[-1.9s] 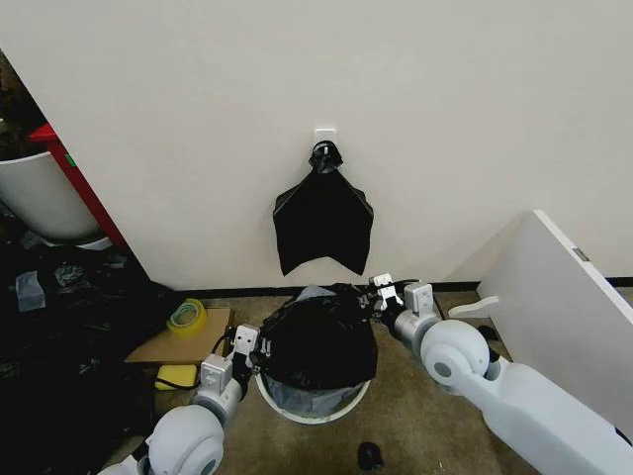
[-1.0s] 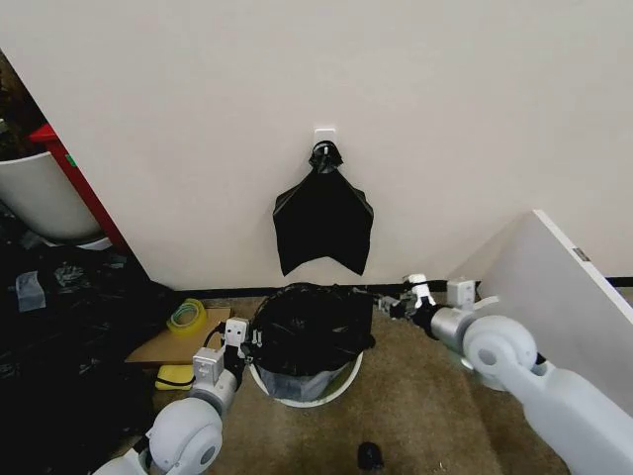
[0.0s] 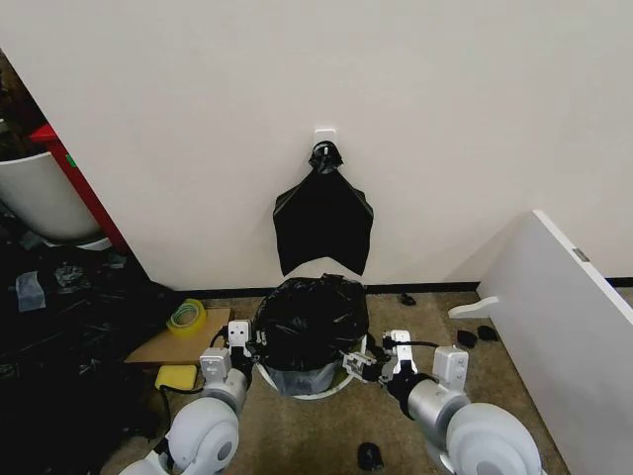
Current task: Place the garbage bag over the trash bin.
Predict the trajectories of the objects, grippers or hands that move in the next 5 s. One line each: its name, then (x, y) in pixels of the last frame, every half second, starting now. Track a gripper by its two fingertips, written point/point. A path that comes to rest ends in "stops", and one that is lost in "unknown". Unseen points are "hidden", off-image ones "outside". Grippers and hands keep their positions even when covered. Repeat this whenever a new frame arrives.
black garbage bag: (310, 332) (313, 328) (317, 324) (318, 323) (314, 332) (310, 329) (313, 325) (318, 321) stops
white round trash bin: (311, 339) (311, 336) (311, 332) (312, 329) (311, 330) (308, 326) (311, 325) (315, 321) (315, 321) (316, 321) (321, 323)
robot's left gripper: (262, 321)/(262, 321) (263, 320)/(263, 320) (261, 318)/(261, 318) (268, 320)/(268, 320) (267, 324)/(268, 324) (263, 325)/(263, 325) (268, 324)/(268, 324) (271, 323)/(271, 323) (272, 323)/(272, 323) (273, 322)/(274, 322) (277, 324)/(277, 323)
robot's right gripper: (365, 345)/(337, 345) (354, 350)/(345, 349) (367, 348)/(367, 347) (376, 360)/(376, 360) (357, 387)/(356, 387) (373, 370)/(357, 374) (355, 357)/(319, 397) (327, 356)/(307, 386) (317, 371)/(312, 378) (308, 387)/(308, 388) (317, 393)/(317, 393)

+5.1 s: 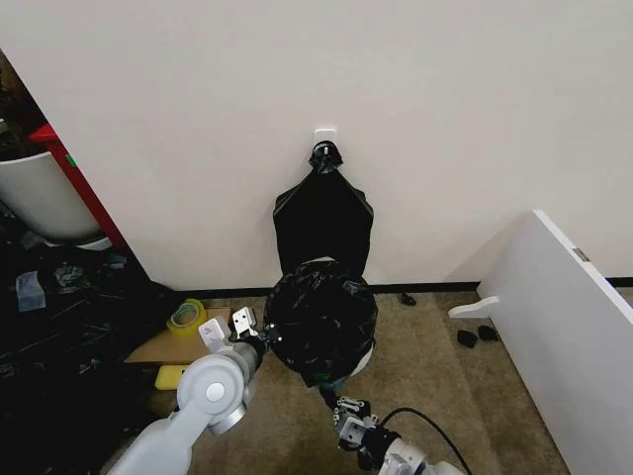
black garbage bag: (321, 324) (322, 324) (322, 325) (317, 321) (309, 317) (313, 318) (327, 323) (335, 327) (337, 331) (339, 334) (341, 337)
white round trash bin: (321, 324) (322, 324) (322, 325) (317, 321) (309, 316) (313, 318) (327, 323) (335, 328) (337, 332) (339, 335) (341, 338)
robot's left gripper: (277, 324)/(277, 324) (279, 331)/(280, 331) (279, 332)/(279, 331) (278, 328)/(278, 328) (269, 320)/(270, 319) (266, 316)/(266, 316) (282, 315)/(282, 315) (289, 320)/(289, 320) (289, 319)/(289, 319) (293, 322)/(293, 322) (293, 324)/(293, 324)
robot's right gripper: (320, 393)/(320, 393) (332, 393)/(332, 393) (336, 397)/(335, 399) (341, 392)/(330, 412) (362, 392)/(337, 429) (377, 351)/(352, 363) (343, 337)/(339, 338) (333, 329)/(333, 329) (345, 329)/(345, 329) (328, 329)/(327, 329) (349, 326)/(349, 326)

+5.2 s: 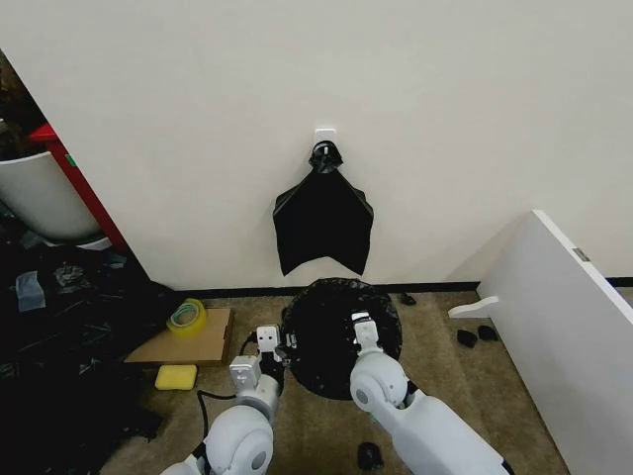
black garbage bag: (341, 338) (344, 343) (348, 347) (354, 355) (356, 358) (352, 353) (346, 345) (354, 351) (358, 357) stops
white round trash bin: (341, 339) (344, 344) (348, 348) (354, 356) (356, 359) (352, 353) (346, 346) (354, 352) (358, 358) stops
robot's left gripper: (292, 323)/(292, 323) (296, 327)/(296, 327) (299, 330)/(299, 330) (305, 335)/(305, 335) (307, 332)/(307, 332) (304, 331)/(305, 331) (299, 330)/(299, 330) (304, 332)/(304, 332) stops
robot's right gripper: (358, 328)/(358, 328) (346, 329)/(346, 329) (338, 328)/(338, 329) (340, 330)/(340, 330) (337, 338)/(337, 338) (355, 340)/(355, 340) (334, 331)/(334, 331) (341, 331)/(341, 331) (340, 323)/(340, 323) (345, 335)/(345, 335) (351, 335)/(351, 335)

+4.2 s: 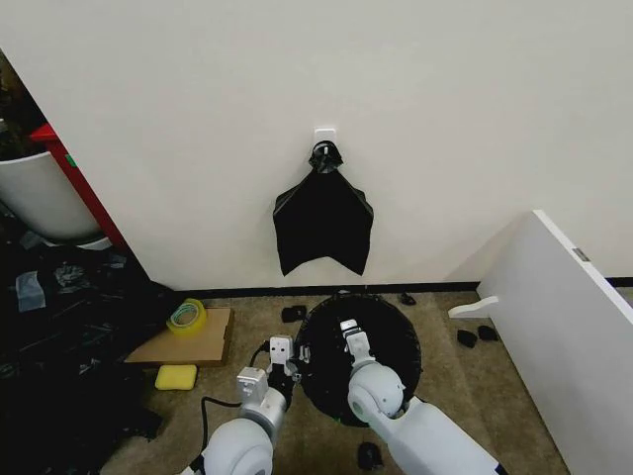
black garbage bag: (359, 359) (359, 358) (358, 357) (355, 355) (349, 351) (319, 342) (333, 332) (328, 331) (327, 327) (326, 323) (324, 321)
white round trash bin: (359, 360) (359, 359) (358, 358) (355, 356) (349, 352) (319, 342) (333, 331) (328, 331) (327, 329) stops
robot's left gripper: (309, 334)/(309, 334) (306, 329)/(306, 329) (308, 330)/(308, 330) (308, 332)/(308, 332) (298, 335)/(298, 335) (276, 344)/(276, 344) (294, 335)/(294, 335) (287, 335)/(287, 335) (276, 335)/(290, 328) (265, 322)/(297, 310) (227, 308)/(270, 308)
robot's right gripper: (345, 332)/(345, 332) (348, 336)/(348, 336) (354, 336)/(354, 336) (339, 334)/(339, 334) (332, 326)/(325, 328) (365, 304)/(334, 310) (380, 305)/(340, 311) (385, 304)/(346, 309) (386, 307)/(346, 312) (388, 308)/(349, 311) (445, 293)/(401, 291)

